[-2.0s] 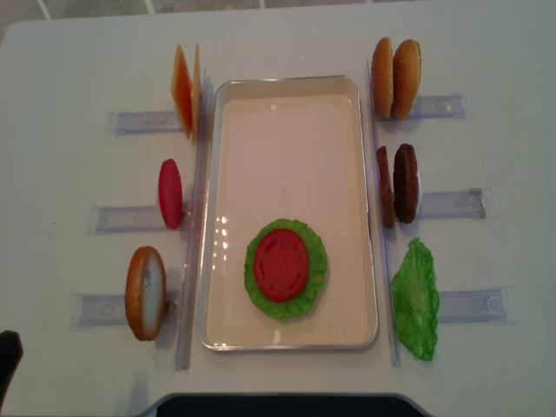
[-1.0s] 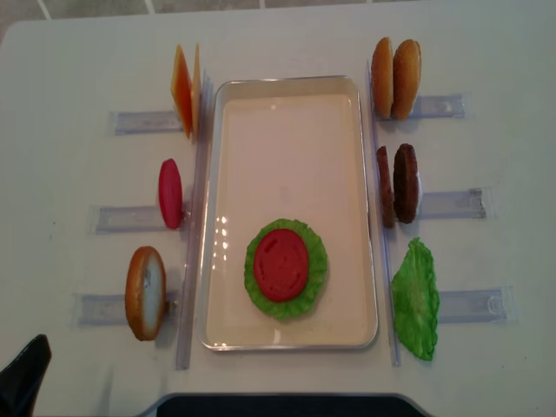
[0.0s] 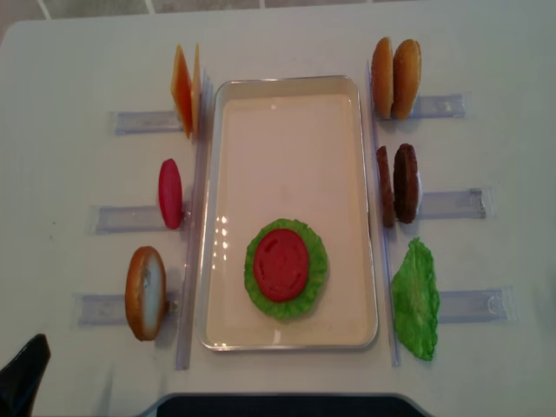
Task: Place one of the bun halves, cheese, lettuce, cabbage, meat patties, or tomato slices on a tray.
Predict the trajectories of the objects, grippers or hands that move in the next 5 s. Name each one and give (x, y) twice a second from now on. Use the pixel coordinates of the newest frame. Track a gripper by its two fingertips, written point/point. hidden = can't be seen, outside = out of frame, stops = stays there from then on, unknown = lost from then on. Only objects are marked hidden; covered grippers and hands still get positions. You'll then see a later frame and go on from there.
right gripper: outside outside outside (467, 171)/(502, 170) (383, 169)/(424, 165) (371, 170)/(413, 163) (361, 176)/(404, 167) (355, 188)/(399, 178) (354, 194)/(398, 183) (354, 200)/(396, 189) (365, 193)/(393, 185)

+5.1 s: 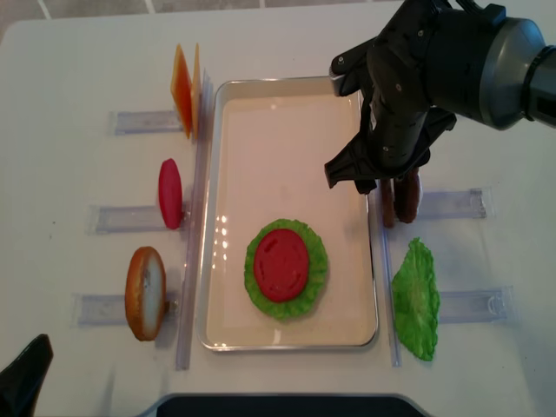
brown meat patty: (386, 187) (391, 185) (391, 165) (392, 144) (396, 108) (407, 121) (464, 193) (435, 213) (298, 219) (281, 224) (270, 242)
right gripper: (367, 191)/(393, 184) (382, 181)/(392, 180) (385, 157)/(395, 156) (387, 133)/(397, 132) (394, 99)/(405, 99) (411, 113)/(421, 114) (465, 190)/(471, 195) (435, 203)/(440, 209) (303, 202)/(308, 209) (285, 207)/(290, 214) (273, 225)/(278, 232)

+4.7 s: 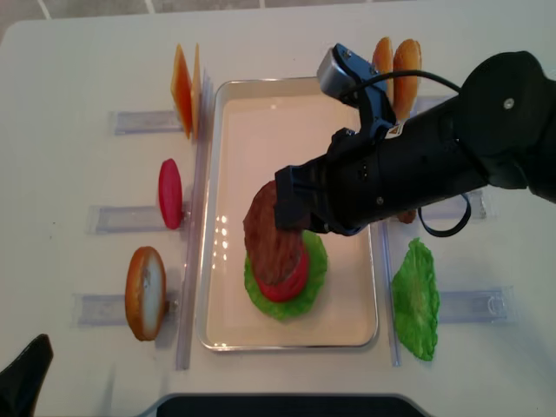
brown meat patty: (273, 233) (267, 249) (270, 255) (274, 259) (268, 264) (267, 264) (269, 268) (275, 267) (280, 270) (282, 267) (280, 255)
right gripper: (276, 216)/(281, 223) (270, 232)/(275, 239) (272, 237)/(278, 244) (276, 242)/(281, 248) (272, 247)/(277, 253) (271, 247)/(276, 253) (272, 250)/(277, 257) (278, 250)/(283, 256) (283, 252)/(287, 258) (284, 249)/(289, 255) (284, 237)/(288, 243)

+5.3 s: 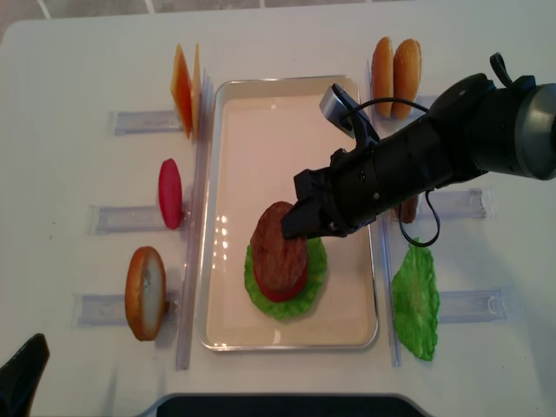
right gripper: (282, 229)/(288, 235) (278, 230)/(284, 236) (276, 231)/(281, 237) (279, 232)/(284, 238) (280, 231)/(285, 237) (273, 232)/(292, 242) (265, 234)/(301, 248) (281, 218)/(317, 232) (298, 203)/(333, 215) (369, 150)/(402, 151) (440, 97)/(472, 87)

